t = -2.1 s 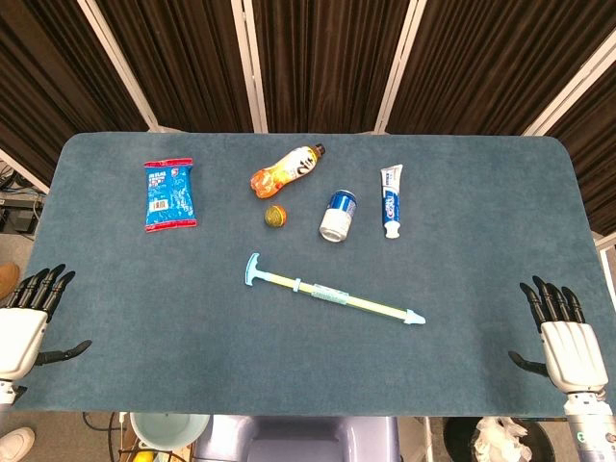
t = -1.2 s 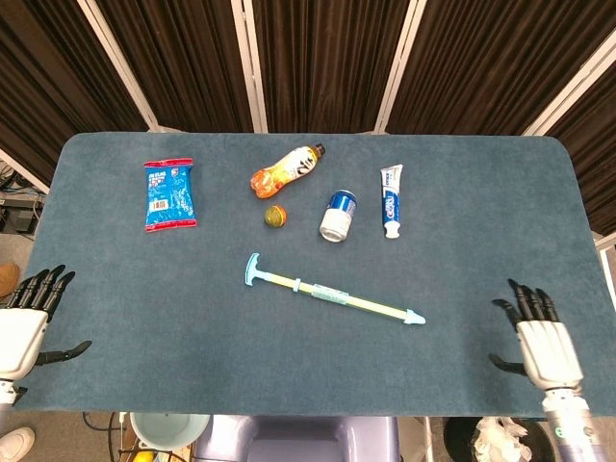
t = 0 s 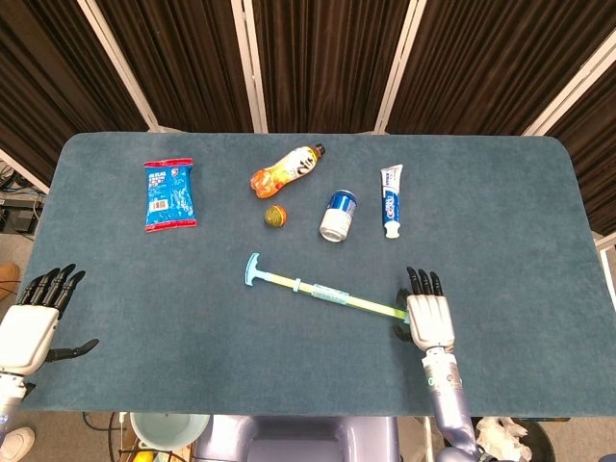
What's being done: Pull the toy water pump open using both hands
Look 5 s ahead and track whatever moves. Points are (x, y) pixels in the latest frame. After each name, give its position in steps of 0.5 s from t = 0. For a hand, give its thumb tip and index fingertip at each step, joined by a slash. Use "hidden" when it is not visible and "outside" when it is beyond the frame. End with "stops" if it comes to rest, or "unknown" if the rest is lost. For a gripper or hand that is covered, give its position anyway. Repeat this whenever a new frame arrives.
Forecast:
blue and yellow toy water pump: (334, 295) (334, 295) (336, 298) (339, 307) (334, 329) (319, 333) (310, 334) (303, 322) (300, 316) stops
left robot hand: (98, 341)/(85, 271) (99, 341)/(85, 271) (100, 341)/(87, 272) (102, 342)/(89, 274) (109, 346)/(98, 281) (128, 343)/(126, 296) (164, 332)/(169, 287) (204, 344)/(214, 299) (224, 334)/(235, 294) (228, 315)/(236, 282) (232, 313)/(241, 282)
right robot hand: (394, 327)/(400, 292) (392, 323)/(398, 294) (394, 324)/(399, 296) (398, 333)/(402, 303) (396, 352)/(399, 319) (381, 357)/(385, 324) (372, 357)/(375, 325) (365, 346)/(369, 313) (363, 337)/(366, 304) stops

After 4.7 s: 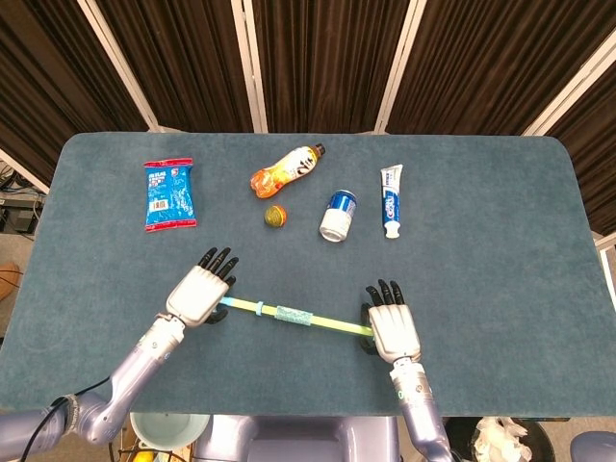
blue and yellow toy water pump: (299, 317) (298, 315) (301, 313) (303, 312) (305, 315) (312, 311) (318, 308) (326, 302) (331, 296) (336, 293) (340, 291)
left robot hand: (227, 311)/(235, 278) (236, 315)/(244, 285) (234, 313)/(242, 283) (232, 309)/(241, 281) (233, 305)/(241, 281) (234, 311)/(239, 289) (226, 317)/(231, 294) (218, 320)/(224, 296) (210, 317)/(215, 294) (206, 316)/(211, 293) (205, 316)/(210, 294)
right robot hand: (361, 337)/(365, 305) (360, 336)/(364, 303) (362, 334)/(367, 302) (365, 334)/(370, 301) (369, 336)/(372, 303) (379, 322)/(384, 291) (399, 311)/(406, 280) (422, 299)/(431, 269) (440, 291)/(450, 264) (454, 285)/(464, 259) (464, 283)/(474, 257)

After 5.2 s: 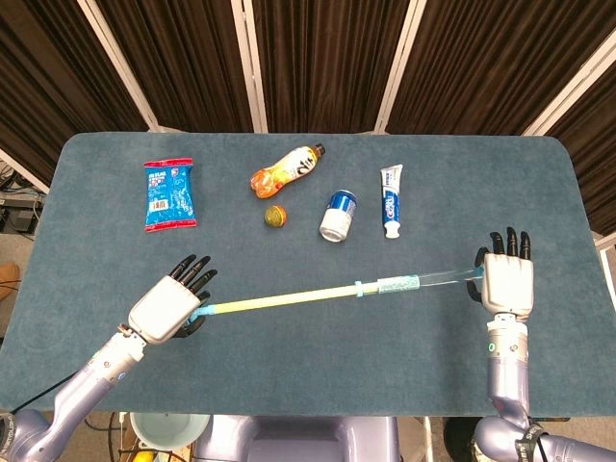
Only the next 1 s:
blue and yellow toy water pump: (342, 291) (346, 278) (343, 277)
left robot hand: (205, 317)/(210, 294) (194, 330)/(213, 279) (180, 334)/(198, 272)
right robot hand: (468, 282)/(477, 256) (474, 288)/(485, 242) (470, 307)/(482, 252)

